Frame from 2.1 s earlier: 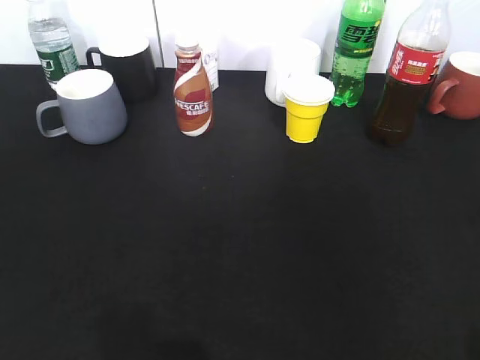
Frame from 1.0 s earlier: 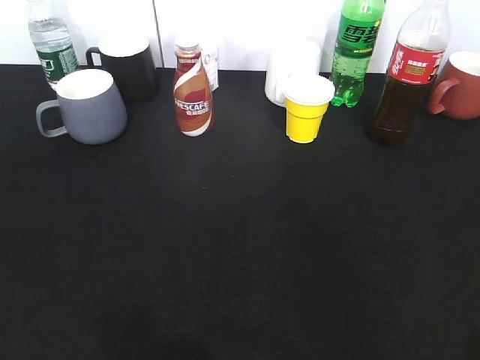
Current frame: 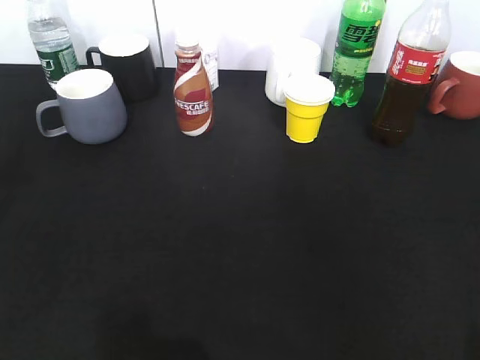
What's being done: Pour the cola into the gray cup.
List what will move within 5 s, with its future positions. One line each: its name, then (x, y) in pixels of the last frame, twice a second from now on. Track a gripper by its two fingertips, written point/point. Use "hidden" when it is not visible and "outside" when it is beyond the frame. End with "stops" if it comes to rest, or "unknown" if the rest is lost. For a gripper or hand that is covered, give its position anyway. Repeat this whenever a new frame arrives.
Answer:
gray mug: (87, 106) (87, 106) (87, 106) (87, 106) (86, 103) (85, 97) (84, 90) (81, 76) (78, 60) (78, 50) (81, 52)
robot's left gripper: outside (3, 120)/(23, 122) (29, 135)/(47, 137) (28, 127)/(53, 129) (28, 102)/(52, 103) (36, 109)/(40, 110) (42, 90)/(46, 91) (40, 77)/(44, 77) (26, 45)/(30, 46) (27, 38)/(31, 39) (31, 36)/(35, 37)
robot's right gripper: outside outside outside outside outside outside outside outside outside outside (424, 113)/(461, 108)

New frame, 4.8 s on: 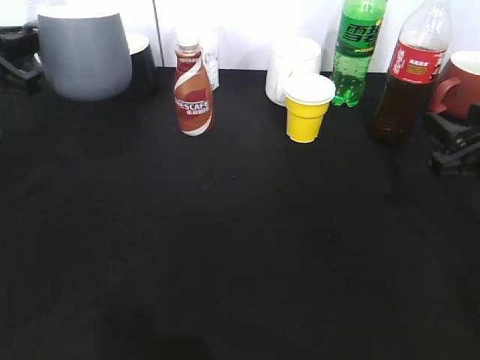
gray mug: (80, 52) (81, 53) (84, 56) (85, 57) (85, 58) (86, 59) (87, 61) (88, 62) (122, 76) (166, 99) (230, 86)
cola bottle with red label: (411, 72) (412, 71) (406, 69) (406, 68) (408, 66) (407, 60) (405, 55) (404, 49) (440, 4) (397, 15) (396, 11)
robot's left gripper: (30, 36)/(34, 37) (31, 36)/(35, 38) (35, 38)/(39, 40) (35, 38)/(39, 40) (35, 38)/(39, 40) (35, 38)/(39, 40) (37, 40)/(41, 41) (39, 42)/(43, 43) (96, 57)/(99, 58) (149, 53)/(151, 56) (217, 28)/(219, 31)
robot's right gripper: (433, 119)/(473, 111) (413, 103)/(448, 97) (393, 73)/(428, 70) (380, 90)/(416, 88) (388, 88)/(425, 89) (384, 86)/(419, 87) (380, 78)/(405, 80) (374, 74)/(394, 73) (374, 17)/outside (371, 39)/(391, 13) (376, 39)/(393, 8)

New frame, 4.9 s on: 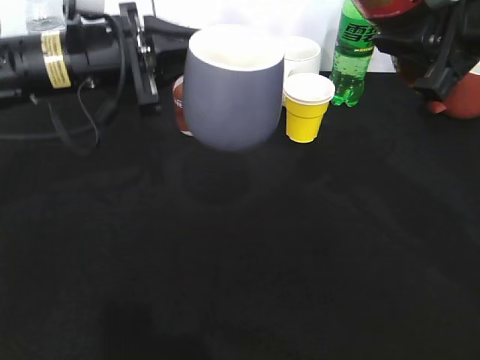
gray mug: (228, 87) (243, 83) (251, 81) (251, 85) (251, 89) (251, 92) (251, 93) (251, 93) (205, 65) (155, 48) (118, 66)
cola bottle with red label: (397, 11) (390, 13) (384, 18) (385, 20) (385, 21) (385, 22) (385, 19) (384, 16) (408, 9) (426, 3) (423, 3)
robot's left gripper: (217, 38)/(218, 41) (239, 29)/(240, 32) (240, 30)/(241, 34) (240, 34)/(241, 37) (241, 38)/(242, 41) (241, 40)/(242, 43) (241, 41)/(242, 44) (240, 40)/(242, 43) (224, 31)/(226, 34) outside outside
robot's right gripper: (373, 40)/(392, 10) (387, 37)/(401, 1) (396, 32)/outside (404, 29)/outside (406, 26)/outside (407, 25)/outside (408, 24)/outside (407, 21)/outside outside outside outside

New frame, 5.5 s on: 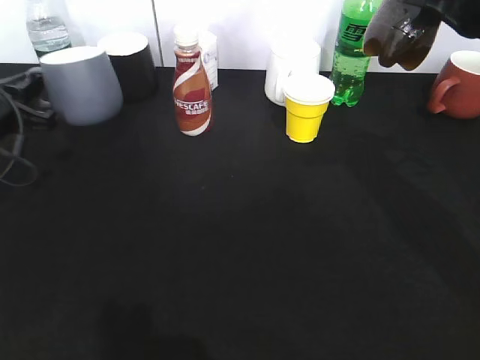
gray mug: (79, 85) (101, 96) (112, 110) (114, 118) stops
cola bottle with red label: (420, 3) (411, 9) (408, 12) (408, 13) (431, 6) (430, 58) (426, 78) (421, 77) stops
robot's left gripper: (33, 80)/(37, 80) (69, 86)/(72, 87) (76, 100)/(79, 101) (68, 99)/(86, 106) (36, 107)/(56, 113) outside outside outside outside outside outside
robot's right gripper: outside outside outside outside outside (419, 56)/(449, 53) (394, 98)/(419, 97) (386, 95)/(428, 97) (386, 129)/(432, 129) (439, 91)/outside outside

